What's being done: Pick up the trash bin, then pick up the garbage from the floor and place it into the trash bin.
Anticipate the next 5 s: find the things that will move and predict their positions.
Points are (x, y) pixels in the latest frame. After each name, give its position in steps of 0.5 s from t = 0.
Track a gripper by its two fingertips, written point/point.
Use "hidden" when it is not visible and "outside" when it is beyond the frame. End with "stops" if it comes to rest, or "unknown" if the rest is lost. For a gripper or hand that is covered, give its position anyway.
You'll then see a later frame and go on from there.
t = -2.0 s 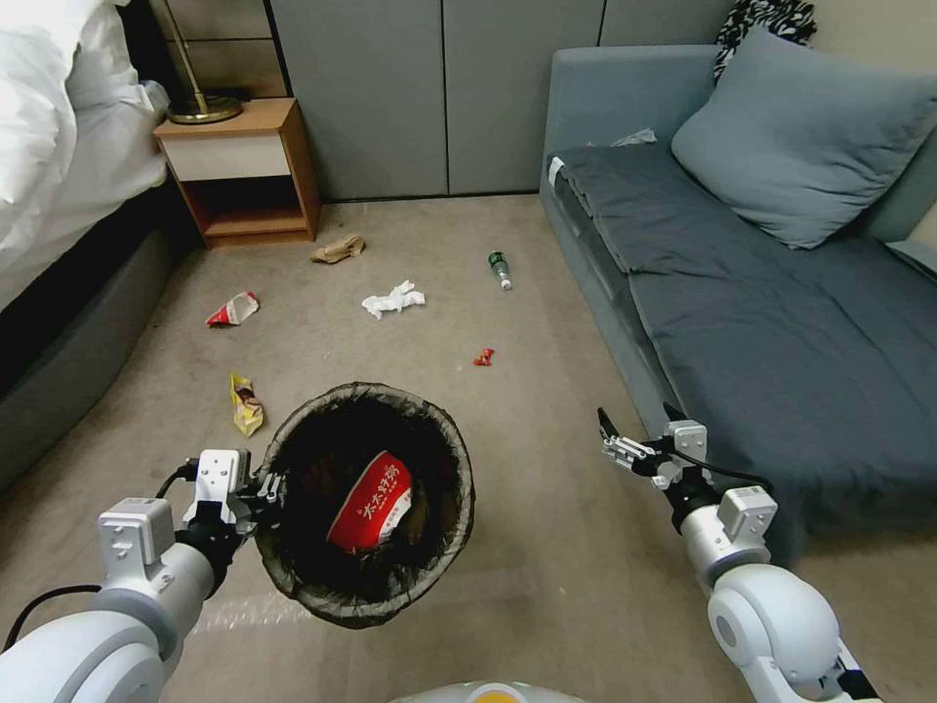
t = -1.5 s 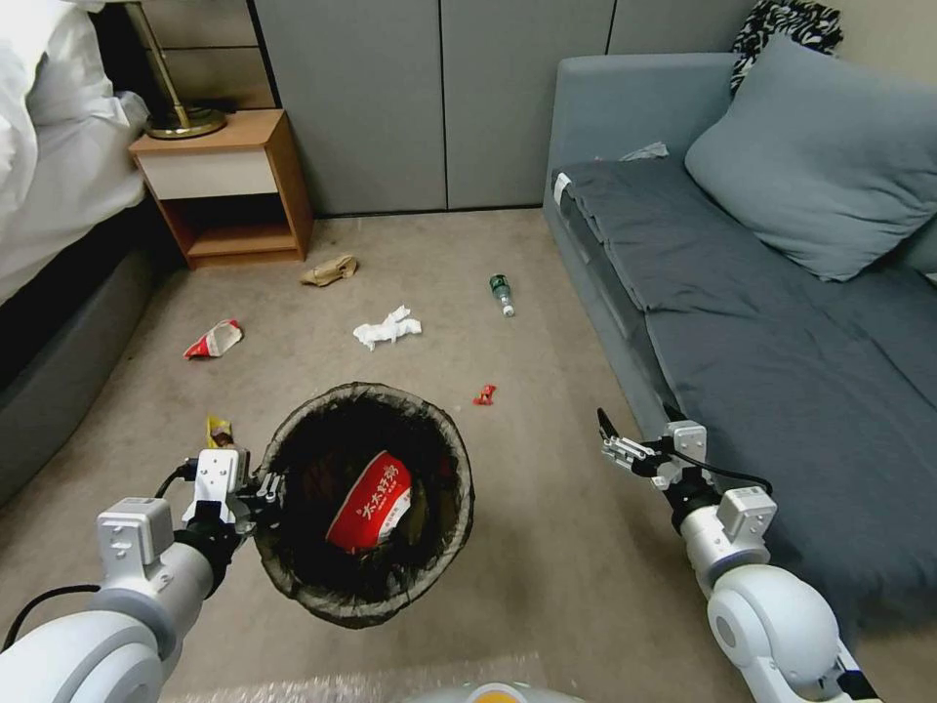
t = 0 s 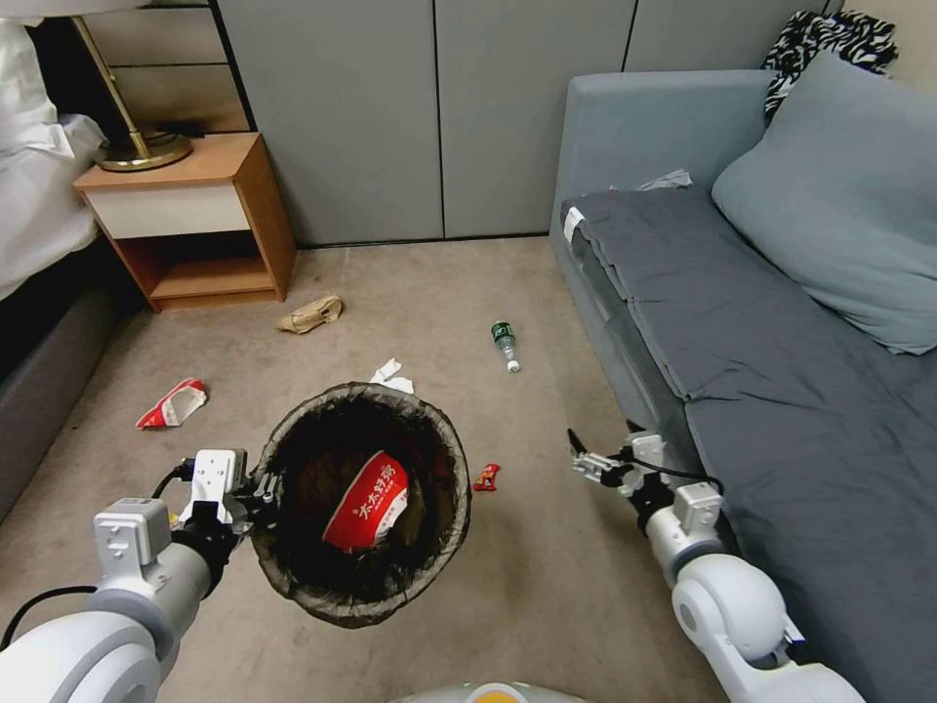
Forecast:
trash bin with black liner: (362, 505) (362, 505) (364, 502) (366, 499) (369, 497) (370, 495) (372, 495) (373, 492) stops
robot's left gripper: (283, 453)/(285, 453) (285, 451)/(286, 451) (288, 446)/(290, 446) (290, 445)/(291, 445) (293, 443)/(294, 443) (296, 441)/(297, 441) (297, 440)/(298, 440) (297, 438)/(299, 438) (299, 433)/(300, 433) stops
robot's right gripper: (629, 421)/(572, 430) (587, 444)/(538, 451) (558, 451)/(511, 454) (536, 467)/(490, 469) (523, 470)/(478, 474) (515, 460)/(471, 468) (512, 454)/(469, 462) (521, 455)/(479, 464) (528, 458)/(486, 467) (527, 461)/(485, 471) (525, 465)/(483, 476)

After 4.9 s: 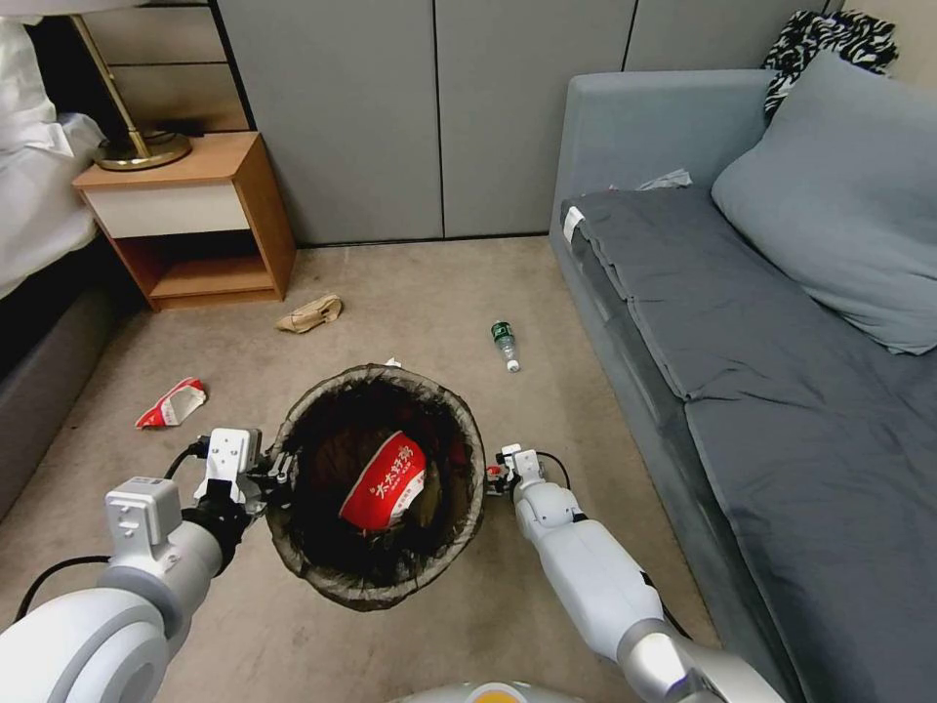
small red snack wrapper: (486, 477) (486, 477) (486, 477) hidden hidden hidden hidden (490, 395) (490, 337) (464, 313) (384, 396)
robot's right gripper: (526, 463)/(484, 475) (523, 466)/(481, 479) (520, 470)/(478, 483) (516, 471)/(479, 484) (507, 472)/(484, 481) (500, 475)/(492, 478) (499, 476)/(498, 476) (481, 402)/(480, 402) (491, 301)/(491, 301) (457, 265)/(457, 265) (355, 378)/(354, 378)

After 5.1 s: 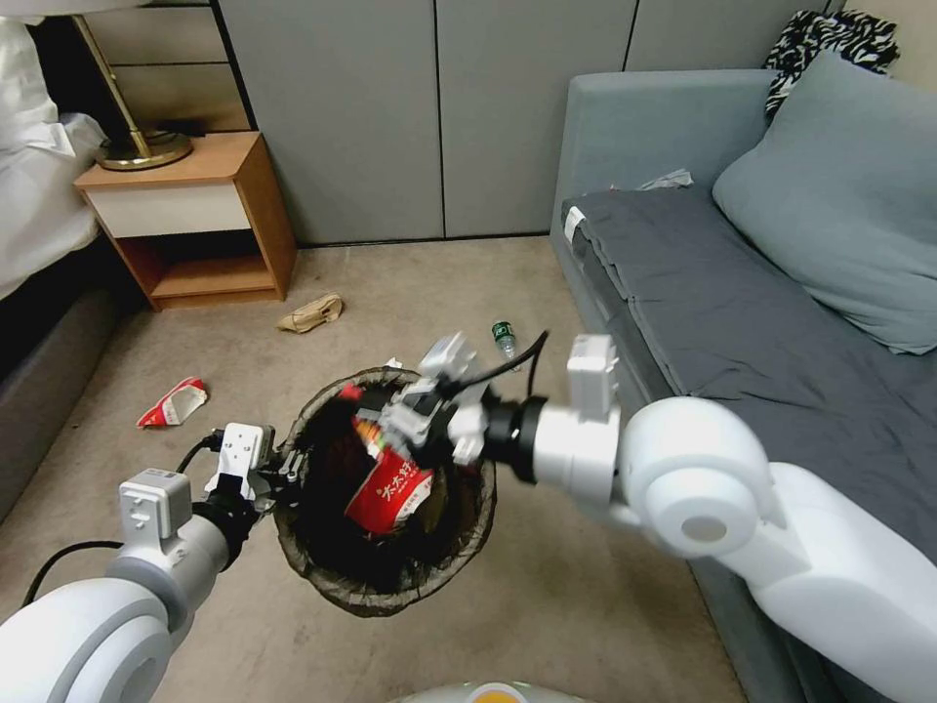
trash bin with black liner: (385, 491) (385, 490) (384, 490) (383, 492) (379, 495) (362, 504) (343, 518) (341, 532) (347, 532) stops
small red snack wrapper: (365, 423) (353, 468) hidden hidden hidden hidden hidden hidden hidden hidden hidden
robot's left gripper: (312, 429)/(313, 429) (314, 427)/(315, 427) (314, 429)/(315, 430) (314, 429)/(315, 429) (306, 432)/(307, 433) (282, 447)/(283, 447) (263, 466)/(264, 467) (265, 476)/(266, 477) (270, 478)/(271, 478) (272, 474)/(273, 474) (273, 469)/(274, 469)
robot's right gripper: (343, 397)/(342, 397) (325, 475)/(324, 475) (346, 440)/(314, 474) (380, 377)/(313, 441) (501, 281)/(431, 322) (656, 300)/(580, 322) (711, 374)/(627, 381) (698, 387)/(614, 393) (692, 390)/(608, 395) (697, 395)/(613, 398) (700, 398)/(617, 400)

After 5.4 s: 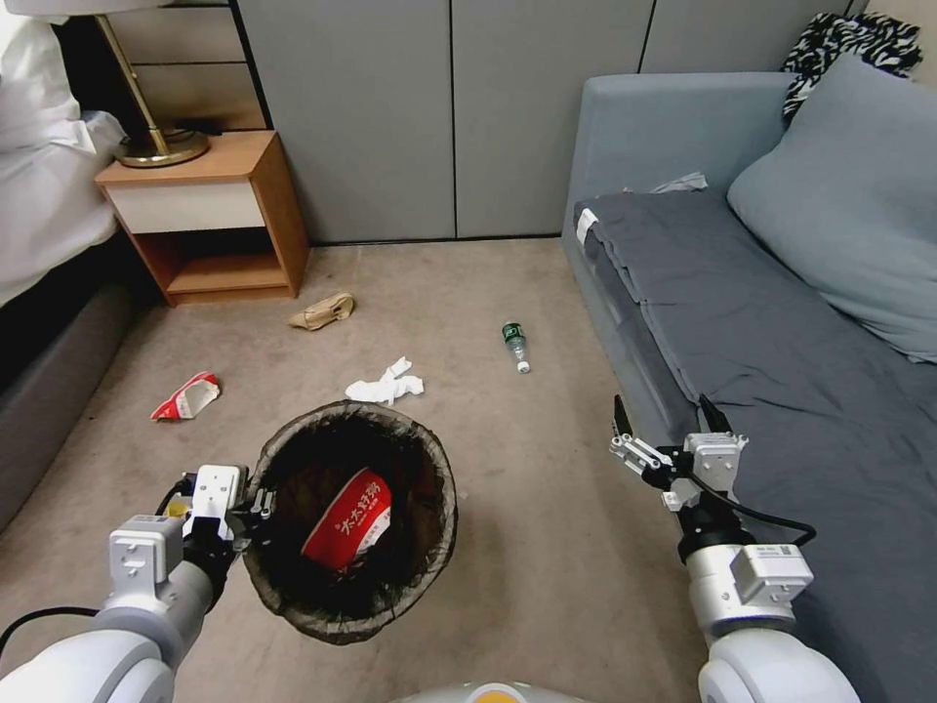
trash bin with black liner: (350, 521) (351, 519) (353, 517) (353, 517) (353, 517) (351, 517) (349, 514) (348, 513) (346, 512) (343, 511) (327, 510)
clear plastic bottle with green label: (515, 344) (537, 347) (559, 349) (572, 353) (582, 356) (589, 368) (595, 390) (603, 415) (612, 444) (621, 472) (622, 477)
robot's left gripper: (273, 468)/(274, 468) (274, 465)/(275, 465) (275, 464)/(276, 464) (275, 464)/(276, 464) (274, 464)/(276, 464) (272, 464)/(273, 465) (270, 465)/(271, 465) (270, 461)/(271, 461) (268, 461)/(269, 461) (266, 462)/(267, 462) (245, 463)/(246, 463)

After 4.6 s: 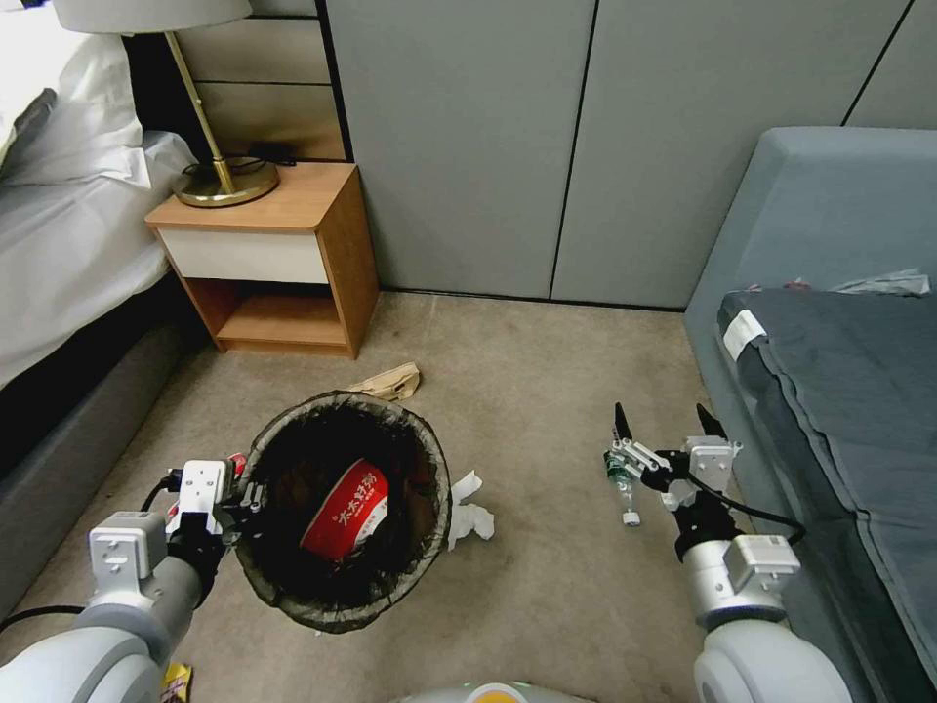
trash bin with black liner: (343, 511) (324, 510) (313, 495) (314, 495) (313, 499) (311, 503) (313, 505) (314, 503) (321, 507) (332, 509) (338, 506)
clear plastic bottle with green label: (622, 477) (622, 477) (622, 477) (622, 477) (622, 477) (621, 476) (622, 473) (627, 435) (606, 325) (483, 337) (398, 392)
robot's left gripper: (263, 462)/(264, 462) (243, 462)/(244, 462) (230, 450)/(231, 450) (231, 450)/(233, 450) (228, 456)/(230, 456) (230, 459)/(232, 459) (231, 460)/(232, 460) (232, 458)/(233, 458) (239, 460)/(240, 460) (254, 461)/(255, 461) (258, 457)/(260, 457)
robot's right gripper: (699, 406)/(621, 405) (683, 396)/(619, 389) (664, 415)/(611, 407) (655, 454)/(606, 444) (640, 470)/(592, 461) (648, 478)/(600, 469) (634, 483)/(606, 477) (632, 450)/(621, 448) (623, 327)/(608, 329) (474, 331)/(459, 337) (396, 410)/(381, 421)

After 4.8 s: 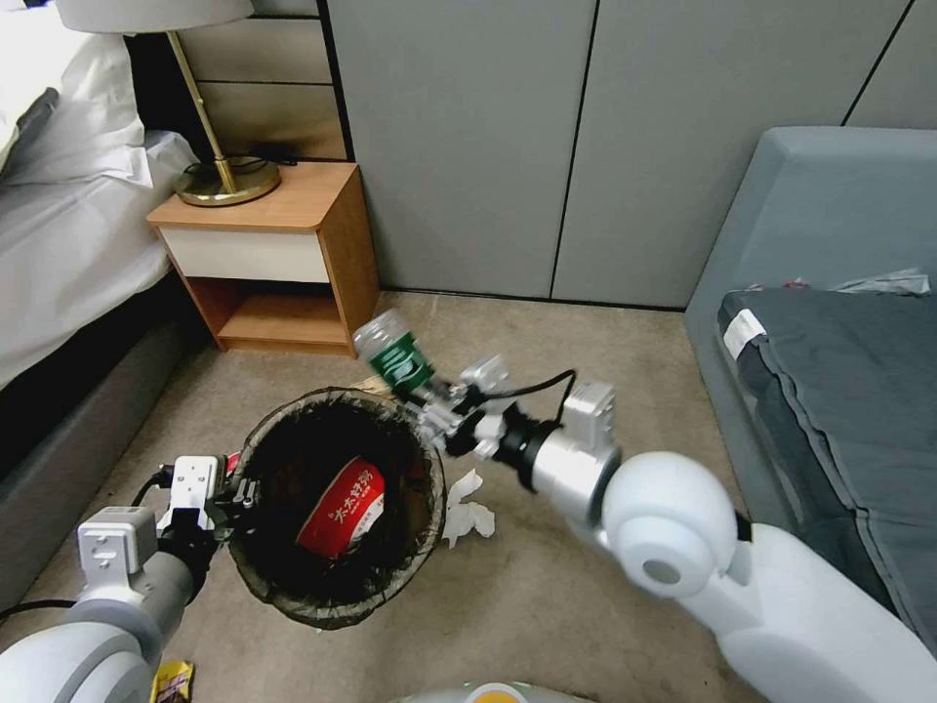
trash bin with black liner: (337, 507) (339, 505) (342, 504) (341, 501) (333, 499) (318, 493) (314, 494) (314, 503) (317, 507) stops
clear plastic bottle with green label: (411, 381) (378, 409) (357, 459) (344, 498) (335, 499) (324, 494) (321, 496) (323, 502) (327, 505) stops
robot's left gripper: (258, 458)/(259, 458) (260, 455)/(261, 455) (263, 454)/(264, 454) (262, 452)/(263, 452) (254, 451)/(255, 451) (233, 448)/(234, 448) (230, 448)/(231, 448) (233, 456)/(234, 456) (235, 462)/(236, 462) stops
robot's right gripper: (416, 379)/(401, 388) (380, 429)/(364, 441) (369, 417)/(325, 455) (417, 336)/(346, 386) (506, 273)/(439, 303) (570, 308)/(509, 326) (677, 325)/(605, 339) (734, 372)/(648, 378) (731, 393)/(644, 396) (734, 405)/(646, 408) (727, 413)/(641, 416)

